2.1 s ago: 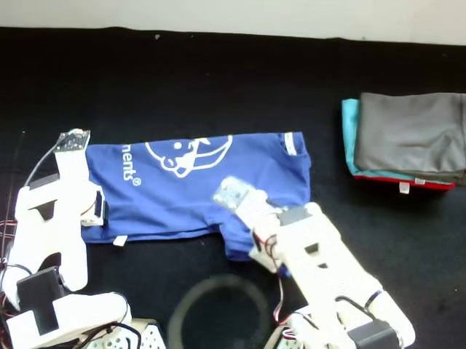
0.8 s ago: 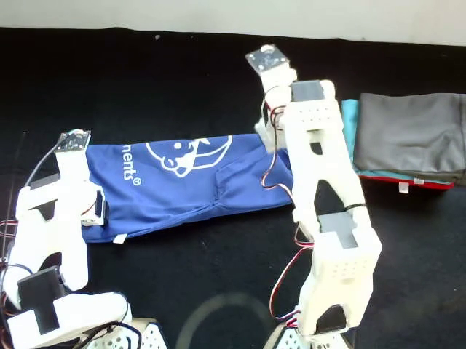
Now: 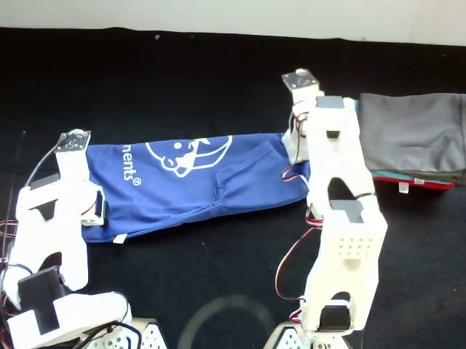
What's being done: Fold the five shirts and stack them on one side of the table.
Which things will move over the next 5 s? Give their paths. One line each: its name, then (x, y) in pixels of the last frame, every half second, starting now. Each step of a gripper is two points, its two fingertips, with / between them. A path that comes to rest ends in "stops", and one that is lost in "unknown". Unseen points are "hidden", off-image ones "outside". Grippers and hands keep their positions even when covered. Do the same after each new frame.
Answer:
left gripper: (104, 226)/(95, 226) (104, 226)/(95, 226) (104, 226)/(95, 226) (104, 226)/(95, 226) (104, 226)/(95, 226) (104, 226)/(95, 226) (103, 225)/(94, 225) (102, 218)/(88, 219) (96, 186)/(61, 192) (97, 186)/(63, 193) (95, 190)/(63, 196)
right gripper: (298, 161)/(307, 159) (295, 151)/(307, 148) (307, 134)/(321, 133) (325, 117)/(340, 117) (344, 126)/(360, 127) (305, 228)/(320, 227) (303, 243)/(315, 241) (301, 255)/(311, 253) stops

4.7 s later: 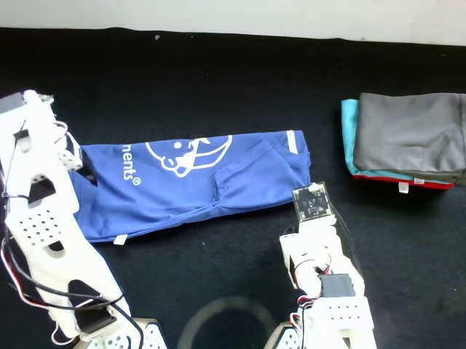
blue printed shirt: (188, 182) (188, 182) (186, 182) (148, 188) (129, 192) (152, 187) (167, 183) (182, 178) (187, 177) stops
left gripper: (97, 186)/(64, 193) (93, 192)/(63, 198) (84, 194)/(76, 196) (36, 198)/(28, 201) (31, 200)/(24, 203) (119, 171)/(111, 172) (163, 162)/(155, 161) (206, 153)/(199, 150) (214, 158)/(206, 155) (197, 174)/(189, 171) (222, 180)/(214, 176)

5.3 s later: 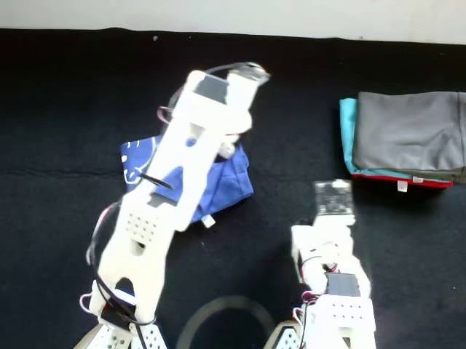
left gripper: (218, 164)/(210, 161) (209, 179)/(201, 176) (224, 173)/(216, 169) (229, 176)/(222, 172) (237, 191)/(230, 186) (233, 167)/(225, 163) (173, 171)/(165, 169) (141, 205)/(133, 203) (115, 203)/(106, 202) (91, 218)/(82, 220) (87, 235)/(79, 238)
right gripper: (310, 250)/(320, 250) (314, 249)/(324, 250) (316, 249)/(326, 250) (317, 249)/(326, 250) (317, 249)/(326, 250) (317, 249)/(326, 250) (317, 249)/(326, 250) (317, 249)/(326, 250) (322, 236)/(333, 237) (284, 189)/(303, 187) (245, 164)/(270, 160)

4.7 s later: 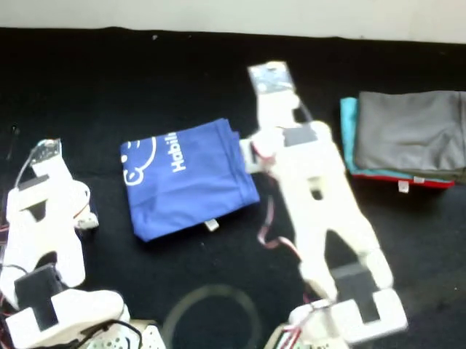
blue printed shirt: (188, 179) (188, 178) (188, 178) (191, 176) (233, 161) (285, 142) (309, 128) (334, 113) (359, 95) (406, 119) (410, 115)
right gripper: (256, 164)/(280, 160) (237, 164)/(263, 161) (217, 164)/(247, 161) (234, 159)/(247, 158) (272, 140)/(281, 139) (315, 116)/(324, 116) (335, 104)/(345, 105) (356, 92)/(366, 93) (391, 86)/(401, 87) (446, 114)/(456, 116) (452, 113)/(461, 115)

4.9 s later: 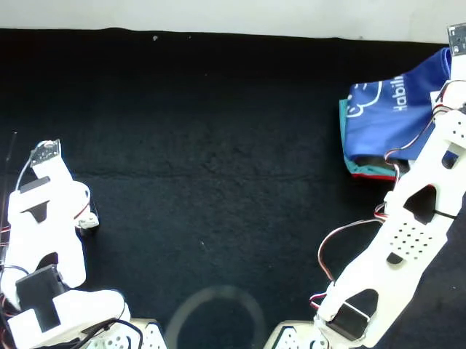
blue printed shirt: (409, 114) (411, 120) (416, 126) (421, 131) stops
left gripper: (87, 235)/(79, 238) (87, 235)/(79, 238) (87, 235)/(79, 238) (87, 235)/(79, 238) (87, 235)/(79, 238) (87, 235)/(79, 238) (87, 235)/(79, 238) (87, 235)/(79, 238) (87, 235)/(79, 238) (85, 235)/(77, 237) (76, 233)/(68, 236)
right gripper: (451, 113)/(461, 115) (455, 115)/(464, 117) (457, 134)/(465, 138) (459, 165)/(465, 170) outside (457, 116)/(465, 120) (412, 141)/(429, 146) (359, 210)/(372, 212) (326, 258)/(336, 258) stops

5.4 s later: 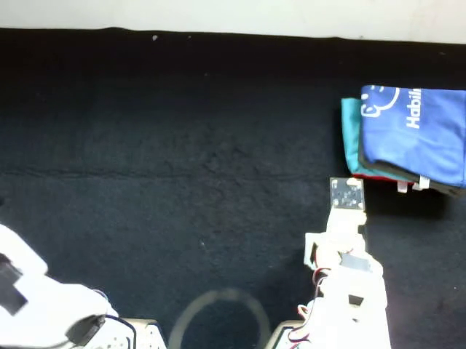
white shirt: hidden hidden hidden hidden hidden (157, 104) (176, 172) (168, 176) (172, 179) (180, 181) (186, 182)
left gripper: outside outside outside outside outside (116, 49)/(103, 49) (128, 125)/(117, 125) (118, 161)/(106, 161) (158, 165)/(145, 163) (201, 179)/(190, 175) (235, 190)/(226, 185)

